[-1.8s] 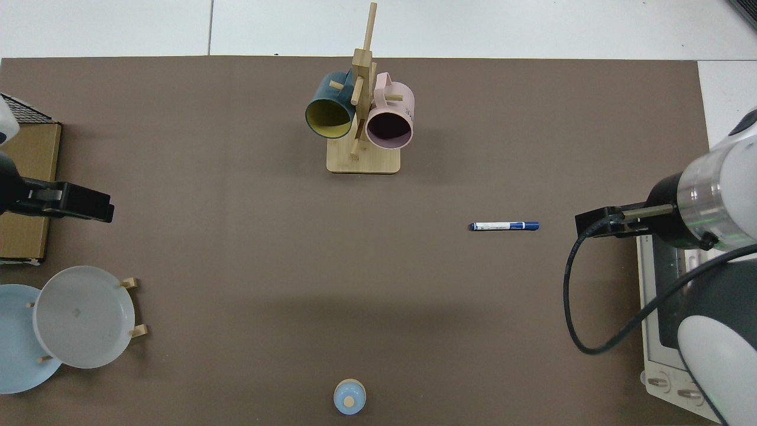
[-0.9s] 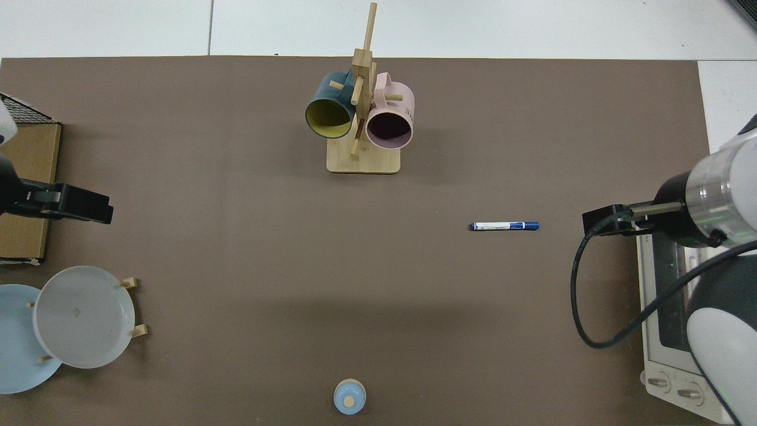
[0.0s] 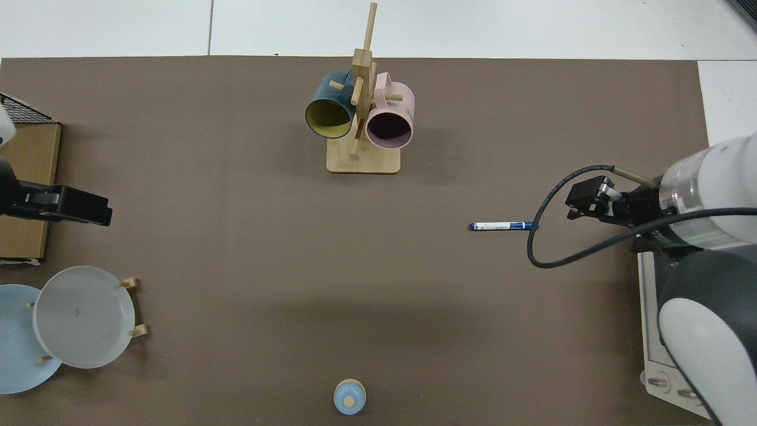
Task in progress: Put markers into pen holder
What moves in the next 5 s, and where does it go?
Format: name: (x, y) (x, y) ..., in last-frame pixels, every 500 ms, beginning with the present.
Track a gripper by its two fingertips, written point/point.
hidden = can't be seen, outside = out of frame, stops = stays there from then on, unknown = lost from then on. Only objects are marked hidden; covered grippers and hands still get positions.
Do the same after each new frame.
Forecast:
robot's left gripper: (104, 217)/(33, 212) (104, 217)/(32, 212) (104, 218)/(32, 213) (103, 219)/(31, 213) (104, 219)/(32, 214) (104, 219)/(32, 214) (105, 220)/(33, 214) (105, 220)/(33, 215) (106, 221)/(34, 216) (107, 221)/(36, 216) (117, 226)/(48, 219)
robot's right gripper: (634, 244)/(574, 214) (591, 248)/(556, 201) (552, 246)/(533, 200) (532, 241)/(518, 197) (519, 235)/(507, 195) (514, 235)/(503, 196) (513, 239)/(501, 201) (510, 237)/(502, 208) (507, 224)/(505, 218) (505, 223)/(503, 216) (522, 229)/(519, 221)

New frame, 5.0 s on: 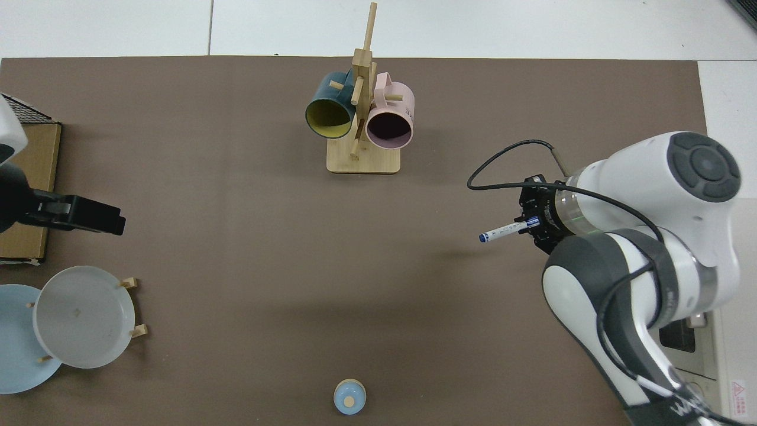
blue and white marker: (519, 227) (479, 249) (441, 266) (414, 263) (396, 258) (392, 259) (391, 259) (390, 257) (388, 251) (385, 248) (383, 247)
robot's left gripper: (117, 226)/(48, 219) (124, 227)/(57, 215) (139, 218)/(79, 192) (212, 250)/(171, 201) (316, 273)/(288, 213) (360, 285)/(340, 229) (363, 269)/(352, 229) (376, 268)/(367, 231) (390, 274)/(383, 239) (388, 270)/(380, 236) (386, 265)/(379, 236)
robot's right gripper: (522, 229)/(519, 221) (521, 245)/(517, 235) (441, 274)/(438, 263) (422, 266)/(420, 256) (406, 262)/(405, 252) (400, 264)/(400, 253) (400, 263)/(400, 253) (399, 260)/(398, 249) (397, 251)/(397, 240) stops

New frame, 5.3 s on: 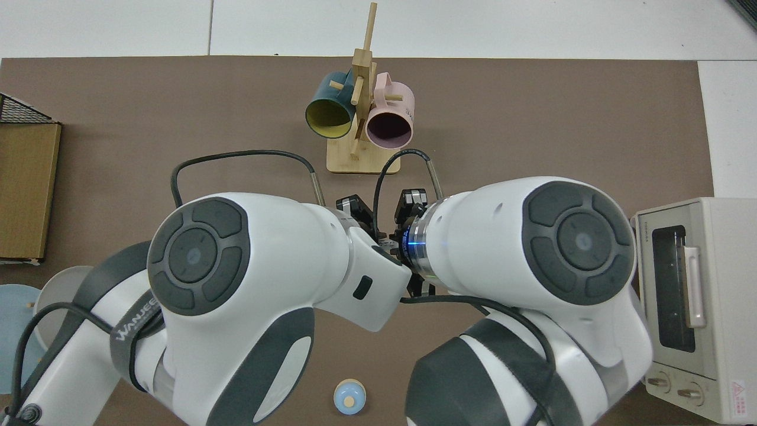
blue and white marker: (382, 247) (381, 247) (378, 245) (359, 228) (327, 205) (258, 191) (168, 172) (33, 157) hidden hidden hidden
robot's left gripper: (386, 263)/(379, 237) (384, 258)/(379, 237) (383, 252)/(381, 241) (362, 237)/(358, 226) (317, 217)/(313, 207) (251, 205)/(246, 195) (156, 191)/(149, 180) outside outside outside outside
robot's right gripper: (399, 249)/(398, 238) (400, 249)/(399, 239) (401, 250)/(399, 238) (471, 251)/(445, 205) (566, 244)/(509, 218) (609, 225)/(546, 218) (651, 207)/(588, 204) stops

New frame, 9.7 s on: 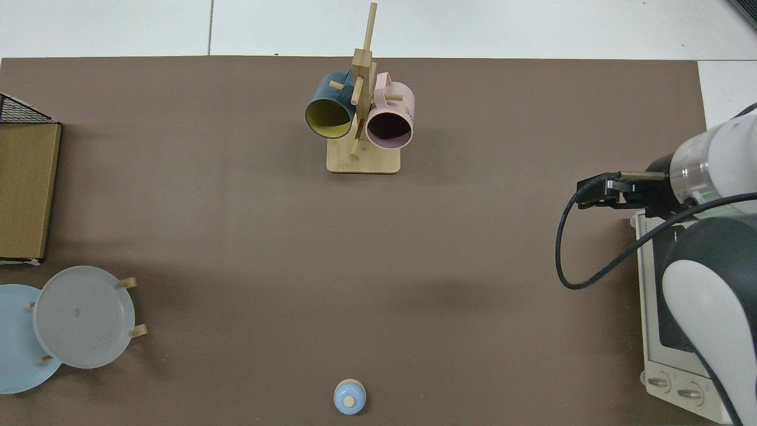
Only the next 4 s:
robot's left gripper: outside outside outside outside outside (81, 237)/(14, 218) (89, 232)/(21, 217) (92, 219)/(24, 204) (94, 213)/(25, 202)

